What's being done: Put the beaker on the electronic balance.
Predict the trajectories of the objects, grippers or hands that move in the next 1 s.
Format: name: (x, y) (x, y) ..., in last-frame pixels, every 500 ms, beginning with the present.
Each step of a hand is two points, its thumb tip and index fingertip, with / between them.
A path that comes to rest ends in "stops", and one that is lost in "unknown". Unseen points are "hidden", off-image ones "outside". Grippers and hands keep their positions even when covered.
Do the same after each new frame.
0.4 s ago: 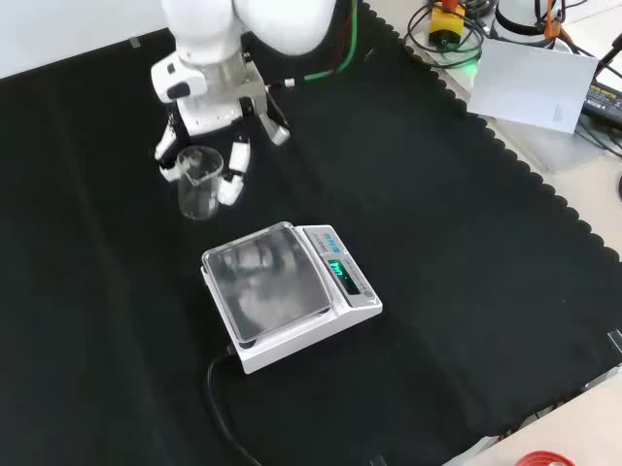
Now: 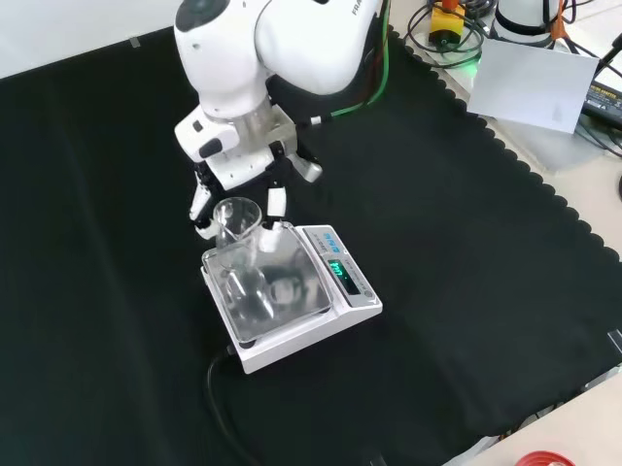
clear glass beaker: (237, 234) (259, 249) (248, 258)
white robot hand: (264, 249)/(213, 236) (287, 259)/(232, 251) (288, 257)/(185, 249)

